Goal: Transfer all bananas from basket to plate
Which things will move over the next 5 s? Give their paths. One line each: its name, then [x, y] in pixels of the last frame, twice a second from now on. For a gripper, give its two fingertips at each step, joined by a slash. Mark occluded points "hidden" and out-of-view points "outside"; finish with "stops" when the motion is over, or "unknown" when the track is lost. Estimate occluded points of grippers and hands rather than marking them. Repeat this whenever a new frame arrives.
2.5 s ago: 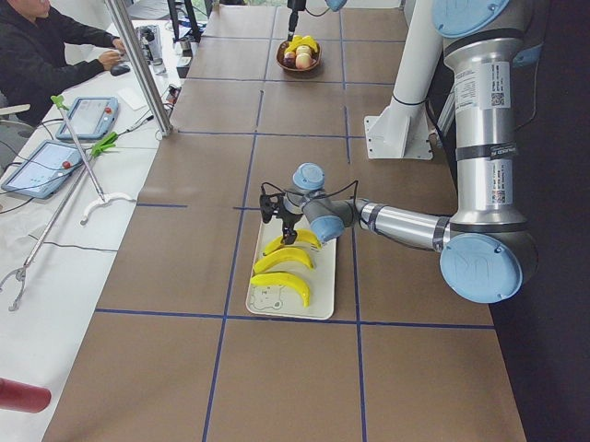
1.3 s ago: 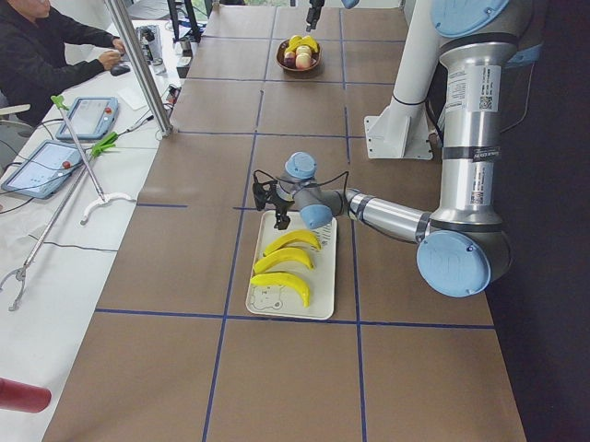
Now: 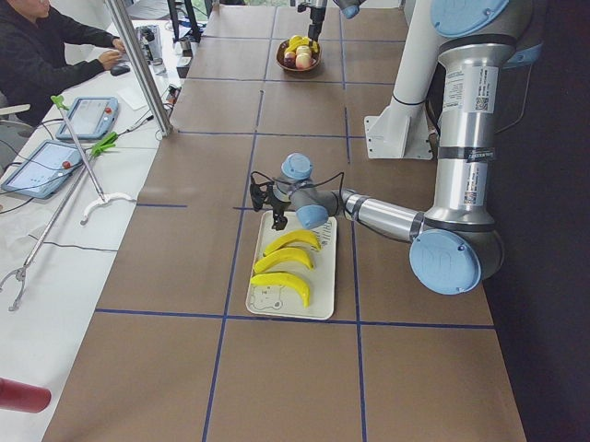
yellow banana: [303, 43] [292, 45] [280, 47] [268, 50] [263, 62] [261, 73] [266, 76] [271, 79] [272, 83] [271, 88] [270, 91]
robot's left gripper: [274, 227]/[269, 205] [274, 227]/[269, 205] [276, 225]/[271, 203] [276, 219]/[271, 196] [272, 208]/[267, 186] [267, 179]/[258, 158] [266, 137]/[251, 118] [278, 115]/[260, 100] [278, 102]/[257, 92] [281, 95]/[261, 86] [280, 94]/[261, 84]
robot's right gripper: [311, 46]/[315, 43] [310, 41]/[312, 40] [297, 29]/[299, 28] [269, 34]/[270, 34] [260, 46]/[262, 46] [269, 61]/[271, 62] [280, 70]/[281, 71] stops

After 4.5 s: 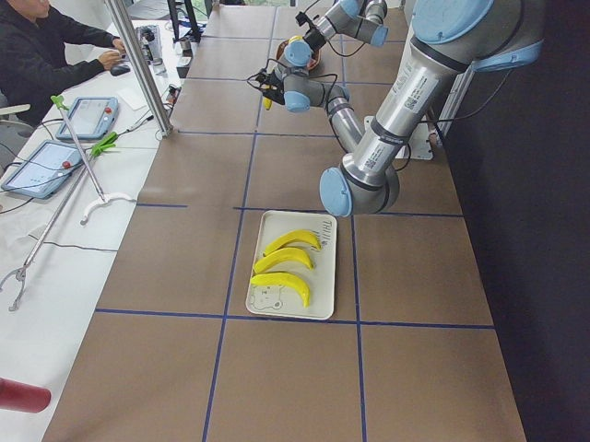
yellow banana: [271, 87] [270, 90] [268, 93] [270, 106] [276, 129] [281, 152] [286, 175] [290, 196] [294, 218] stops
robot's left gripper: [281, 95]/[260, 86] [280, 94]/[261, 84] [272, 95]/[264, 90] [269, 96]/[263, 92] [269, 113]/[263, 108] [283, 153]/[279, 147] [291, 192]/[290, 184] [294, 208]/[293, 200] [294, 219]/[292, 203] [294, 218]/[292, 195] [272, 239]/[274, 214]
robot's right gripper: [280, 69]/[282, 70] [280, 68]/[282, 69] [282, 64]/[283, 66] [285, 59]/[287, 63] [286, 56]/[287, 57] [280, 50]/[281, 46] [273, 33]/[273, 27] [271, 28]/[271, 21] [271, 28]/[271, 21] [269, 22]/[269, 15] [272, 8]/outside

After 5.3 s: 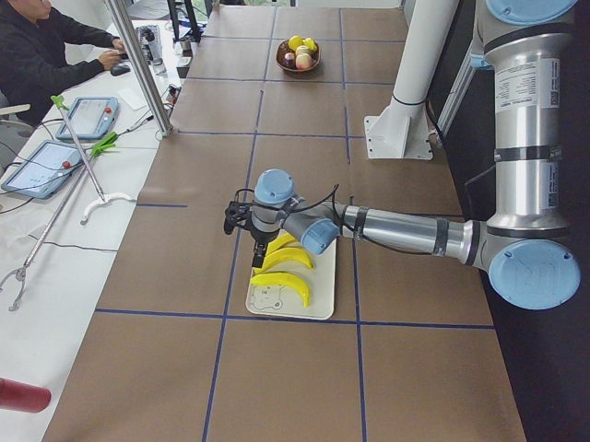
robot's left gripper: [255, 266]/[261, 239] [253, 304]/[261, 272] [264, 328]/[270, 294] stops

